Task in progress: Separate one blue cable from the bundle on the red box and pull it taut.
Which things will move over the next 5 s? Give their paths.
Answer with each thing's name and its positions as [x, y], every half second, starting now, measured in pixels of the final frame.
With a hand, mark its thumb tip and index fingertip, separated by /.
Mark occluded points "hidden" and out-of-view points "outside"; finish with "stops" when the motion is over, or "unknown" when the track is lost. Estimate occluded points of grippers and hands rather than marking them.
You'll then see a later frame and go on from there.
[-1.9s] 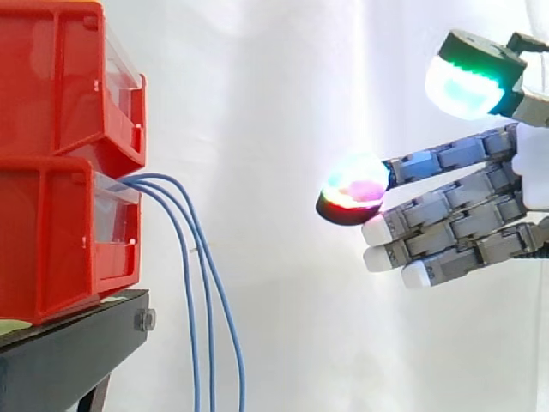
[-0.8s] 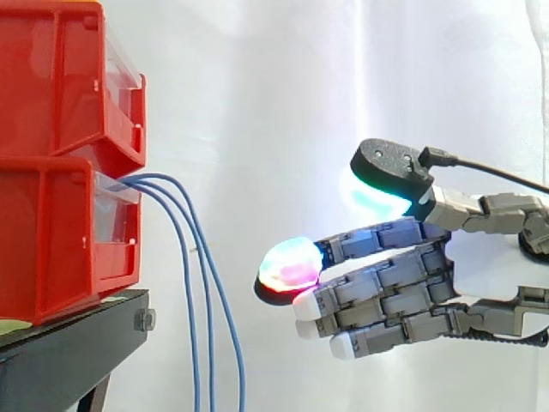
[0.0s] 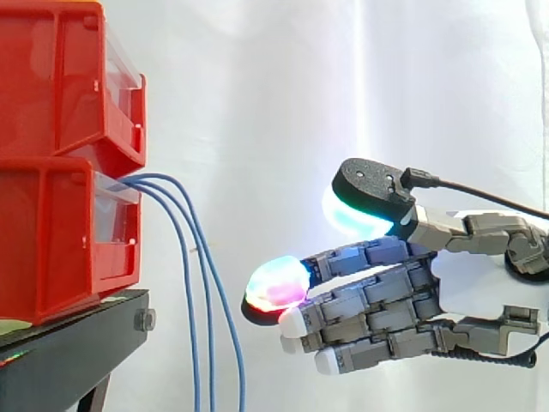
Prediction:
blue cable: [210, 260] [210, 260] [210, 260] [228, 257] [245, 253] [263, 248] [285, 234] [305, 212] [305, 199] [311, 191] [319, 192]
blue cable: [203, 266] [203, 266] [201, 266] [214, 263] [227, 260] [243, 255] [269, 241] [285, 227] [297, 219] [288, 221] [256, 237]
blue cable: [187, 273] [187, 273] [187, 273] [203, 269] [219, 264] [238, 258] [267, 241] [282, 230] [215, 258] [167, 275] [159, 276]
five-fingered robot hand: [336, 212]/[259, 288] [296, 226]/[222, 306] [277, 225]/[191, 306] [269, 212]/[193, 289] [262, 199]/[194, 271] [256, 191]/[199, 253] [257, 200]/[218, 233] [280, 197]/[246, 219] [285, 183]/[256, 206] [291, 169]/[262, 196] [294, 162]/[264, 193]

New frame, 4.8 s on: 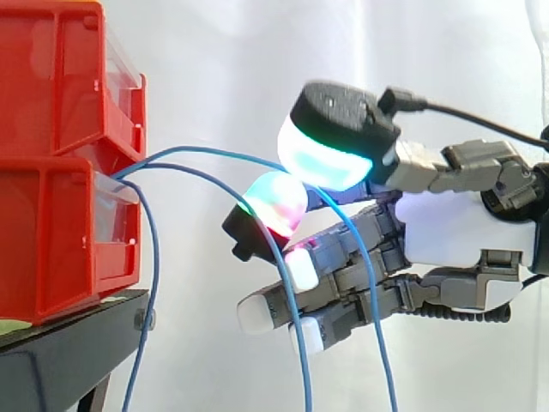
blue cable: [320, 192] [318, 191] [316, 190] [316, 190] [324, 192] [331, 194] [333, 196] [344, 200] [351, 198] [341, 227] [339, 214]
blue cable: [265, 232] [241, 244] [218, 257] [198, 267] [192, 269] [191, 270] [203, 267] [198, 269] [191, 270] [193, 271] [196, 271]
blue cable: [156, 276] [162, 276] [168, 276] [173, 276] [171, 276] [170, 276] [172, 276] [170, 276] [172, 276] stops
five-fingered robot hand: [297, 162]/[263, 192] [291, 163]/[264, 193] [285, 163]/[265, 193] [282, 165]/[268, 195] [294, 173]/[285, 200] [304, 180]/[299, 204] [305, 180]/[299, 204] [306, 180]/[300, 203] [309, 178]/[305, 198] [376, 223]/[374, 244] [408, 216]/[401, 237]

